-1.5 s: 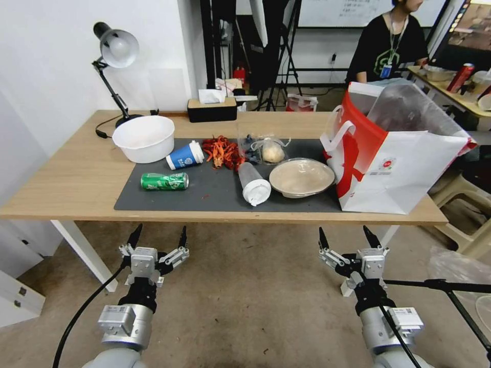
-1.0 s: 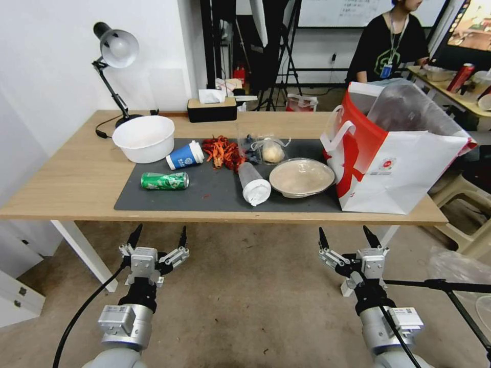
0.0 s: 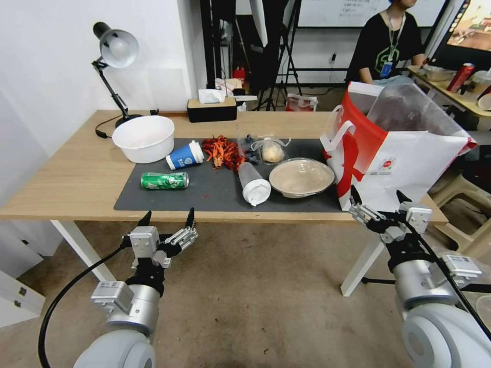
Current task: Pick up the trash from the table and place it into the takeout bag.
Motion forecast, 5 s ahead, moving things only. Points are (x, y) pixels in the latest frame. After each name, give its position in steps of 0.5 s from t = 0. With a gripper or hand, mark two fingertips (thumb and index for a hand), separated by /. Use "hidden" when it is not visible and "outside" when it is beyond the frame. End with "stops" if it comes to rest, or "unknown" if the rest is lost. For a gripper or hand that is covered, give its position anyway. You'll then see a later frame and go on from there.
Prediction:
beige shallow bowl: (302, 178) (302, 178) (302, 178) (301, 177) (299, 178) (306, 172) (320, 121) (443, 55) (456, 68) hidden hidden
clear plastic cup with white lid: (253, 184) (253, 184) (253, 184) (253, 184) (246, 186) (227, 186) (213, 186) (209, 185) (218, 186) (222, 186) (222, 186)
robot's right gripper: (401, 195)/(356, 190) (365, 191)/(333, 181) (324, 199)/(304, 183) (316, 191)/(306, 181) (315, 192)/(314, 191) (323, 183)/(323, 183) (342, 134)/(342, 134) (488, 72)/(487, 72) (478, 95)/(471, 94) (486, 87)/(457, 77) (393, 122)/(363, 114)

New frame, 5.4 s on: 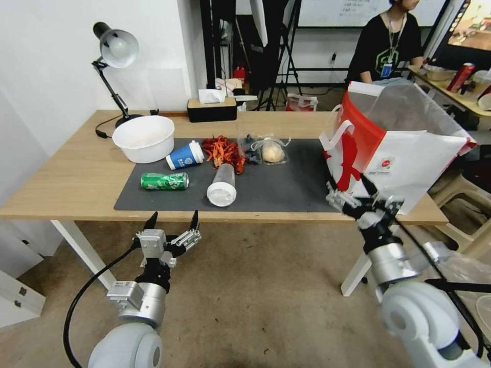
robot's left gripper: (159, 213)/(197, 212) (160, 213)/(198, 211) (157, 214)/(195, 213) (155, 215)/(193, 213) (152, 216)/(189, 214) (149, 216)/(187, 214) stops
robot's right gripper: (361, 176)/(327, 173) (351, 209)/(318, 207) (349, 212)/(316, 210) (337, 187)/(305, 185) (314, 166)/(285, 162) (299, 149)/(273, 145) (293, 149)/(267, 145) (287, 144)/(262, 142) (285, 150)/(264, 149) (280, 152)/(269, 152) (276, 146)/(274, 146)

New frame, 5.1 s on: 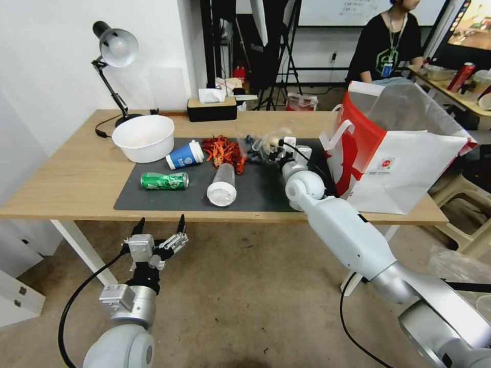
bun in clear plastic bag: (273, 143) (274, 114) (341, 54) (406, 77) (401, 116) hidden hidden hidden hidden hidden hidden
robot's left gripper: (146, 219)/(183, 216) (145, 219)/(183, 216) (145, 218)/(183, 215) (147, 217)/(185, 215) (150, 216)/(189, 215) (149, 216)/(189, 215) (149, 217)/(189, 216) (150, 218)/(189, 216) (151, 219)/(189, 217) (155, 219)/(193, 218) (175, 208)/(212, 210)
robot's right gripper: (274, 143)/(273, 143) (272, 114)/(271, 114) (339, 56)/(337, 56) (405, 79)/(402, 79) (419, 117)/(396, 114) (436, 102)/(395, 93) (394, 92)/(361, 85) (367, 135)/(328, 141) (365, 191)/(328, 194) (369, 218)/(333, 218) (370, 216)/(334, 216)

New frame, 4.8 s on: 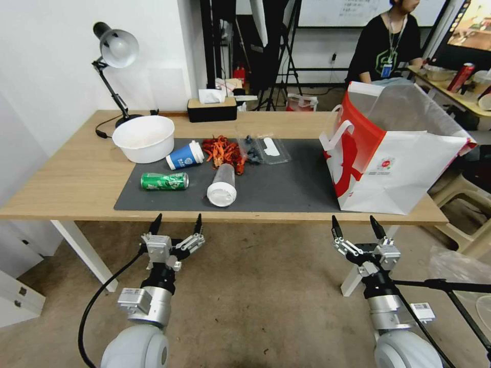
clear plastic cup with white lid: (222, 186) (222, 186) (222, 186) (223, 186) (225, 186) (226, 185) (224, 184) (224, 179) (233, 161) (259, 149) (286, 123)
robot's left gripper: (162, 216)/(199, 216) (194, 197)/(229, 202) (206, 197)/(236, 197) (206, 195)/(236, 193) (210, 191)/(240, 188) (212, 192)/(241, 189) (213, 192)/(238, 190) (218, 184)/(239, 185) (225, 167)/(246, 172) (255, 151)/(274, 160) (277, 126)/(297, 135)

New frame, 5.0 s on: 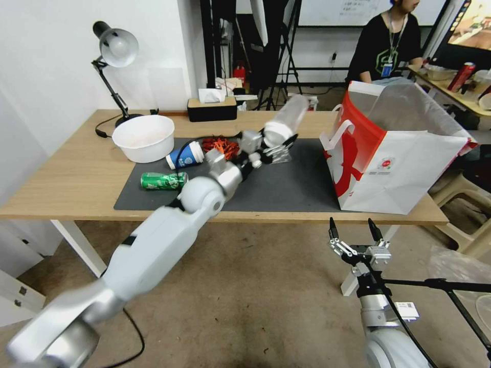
clear plastic cup with white lid: (286, 123) (338, 84) (391, 75) hidden hidden hidden hidden hidden hidden hidden hidden
hand on the left: outside outside outside outside outside outside outside outside outside (398, 81)/(397, 85) (409, 79)/(411, 83)
hand on the right: (412, 65)/(416, 67) (412, 65)/(416, 67) outside outside (412, 65)/(416, 67) (412, 65)/(416, 67) (412, 65)/(416, 67) (410, 73)/(413, 76) (408, 79)/(411, 82) (408, 80)/(410, 84) (410, 77)/(414, 81)
robot's left gripper: (277, 126)/(297, 135) (333, 85)/(355, 99) (379, 78)/(404, 94) (389, 83)/(422, 106) (374, 70)/(413, 89) (298, 89)/(330, 96) (244, 111)/(274, 116) (207, 132)/(237, 137) (175, 150)/(206, 153) (146, 182)/(180, 182) (131, 204)/(166, 203)

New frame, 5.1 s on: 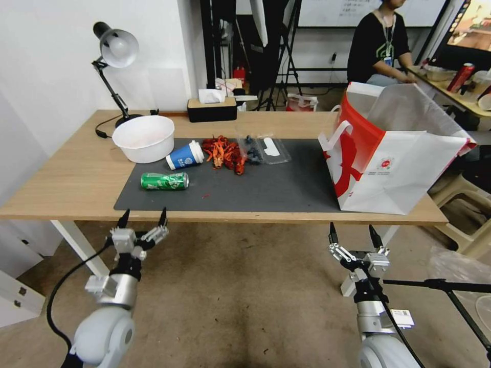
green soda can: (164, 181) (164, 181) (164, 181) (164, 181) (164, 181) (164, 181) (164, 181) (165, 181) (166, 180) (168, 178) (176, 163)
hand on the left: (412, 79)/(414, 83) (402, 82)/(402, 86) (392, 81)/(390, 86) (392, 81)/(390, 86) (389, 82)/(388, 86) (386, 82)/(385, 87) (385, 83)/(384, 87) (388, 83)/(387, 87) (392, 84)/(391, 88) outside outside
hand on the right: (410, 77)/(415, 81) (406, 79)/(410, 83) (401, 74)/(404, 78) (406, 75)/(408, 81) stops
robot's left gripper: (130, 210)/(165, 208) (130, 216)/(165, 215) (139, 197)/(173, 198) (143, 184)/(175, 189) (150, 169)/(177, 184) (144, 166)/(164, 188) (150, 166)/(167, 189) (158, 170)/(171, 192) (157, 172)/(166, 189) (160, 177)/(165, 187) (174, 168)/(175, 170)
robot's right gripper: (369, 226)/(332, 224) (369, 226)/(332, 223) (368, 225)/(331, 223) (367, 224)/(330, 222) (366, 223)/(329, 221) (359, 222)/(323, 221) stops

